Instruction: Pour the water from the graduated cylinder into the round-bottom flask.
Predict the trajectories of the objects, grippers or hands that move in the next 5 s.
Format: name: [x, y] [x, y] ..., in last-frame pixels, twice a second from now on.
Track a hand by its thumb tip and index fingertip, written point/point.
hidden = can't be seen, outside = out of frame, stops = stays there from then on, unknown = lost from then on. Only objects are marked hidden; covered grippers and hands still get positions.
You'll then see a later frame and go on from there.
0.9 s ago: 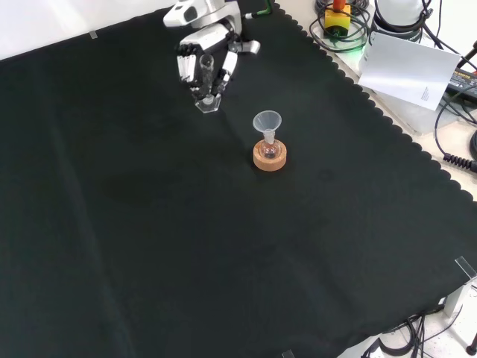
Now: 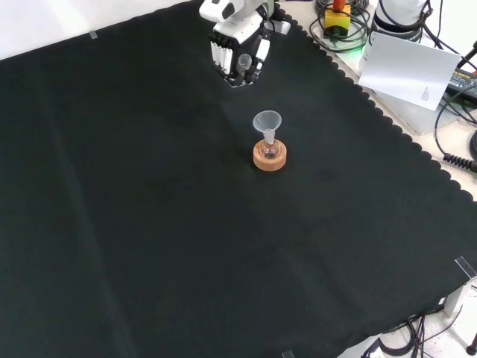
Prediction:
clear graduated cylinder: [241, 70] [246, 73] [251, 77] stops
white five-fingered robot hand: [253, 78]/[234, 78] [258, 80]/[241, 85] [264, 82]/[248, 92] [265, 84]/[249, 95] [265, 86]/[248, 96] [265, 87]/[247, 98] [266, 86]/[248, 96] [267, 85]/[248, 95] [265, 89]/[246, 98] stops

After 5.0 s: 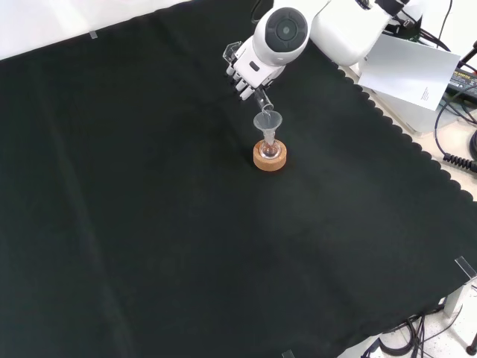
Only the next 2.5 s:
clear graduated cylinder: [250, 79] [249, 78] [248, 77] [247, 75] [247, 76] [240, 69]
white five-fingered robot hand: [263, 87]/[245, 97] [262, 87]/[244, 96] [261, 85]/[244, 95] [259, 84]/[241, 93] [259, 83]/[241, 93] [253, 73]/[235, 81]

